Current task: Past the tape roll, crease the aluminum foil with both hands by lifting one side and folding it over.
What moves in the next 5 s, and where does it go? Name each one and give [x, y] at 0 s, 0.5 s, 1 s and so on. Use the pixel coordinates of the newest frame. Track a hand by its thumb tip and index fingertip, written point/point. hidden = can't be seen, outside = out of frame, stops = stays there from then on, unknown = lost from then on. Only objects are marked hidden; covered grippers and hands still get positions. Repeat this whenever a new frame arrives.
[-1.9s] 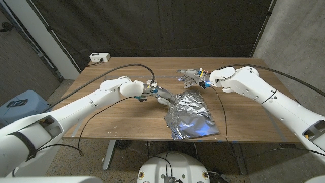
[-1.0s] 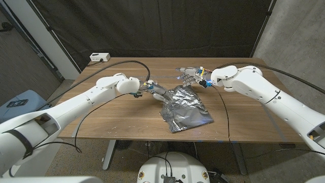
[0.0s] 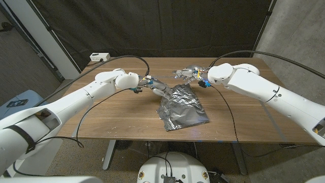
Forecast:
right robot hand: [173, 72]/[175, 77] [174, 76]/[172, 77] [176, 80]/[172, 78] [178, 84]/[174, 82] [179, 87]/[175, 86] [180, 89]/[176, 88] [181, 90]/[178, 88] [182, 90]/[179, 88] [182, 91]/[179, 89] [183, 92]/[179, 90] [184, 93]/[180, 90]

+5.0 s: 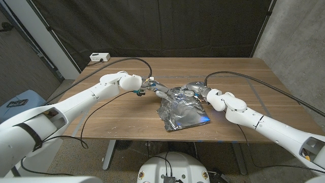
right robot hand: [184, 93]/[180, 90] [184, 93]/[181, 90] [185, 93]/[182, 90] [186, 93]/[184, 91] [189, 94]/[187, 92] [190, 96]/[190, 93] [190, 97]/[191, 95] [191, 98]/[192, 95] [191, 98]/[191, 95] [191, 96]/[188, 95] [194, 97]/[190, 95]

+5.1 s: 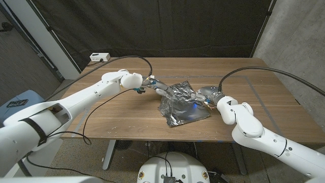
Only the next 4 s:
right robot hand: [195, 98]/[191, 95] [196, 99]/[191, 95] [194, 101]/[190, 97] [193, 103]/[188, 100] [194, 107]/[188, 103] [194, 107]/[189, 104] [193, 107]/[187, 104] [192, 104]/[186, 101] [191, 100]/[184, 97]

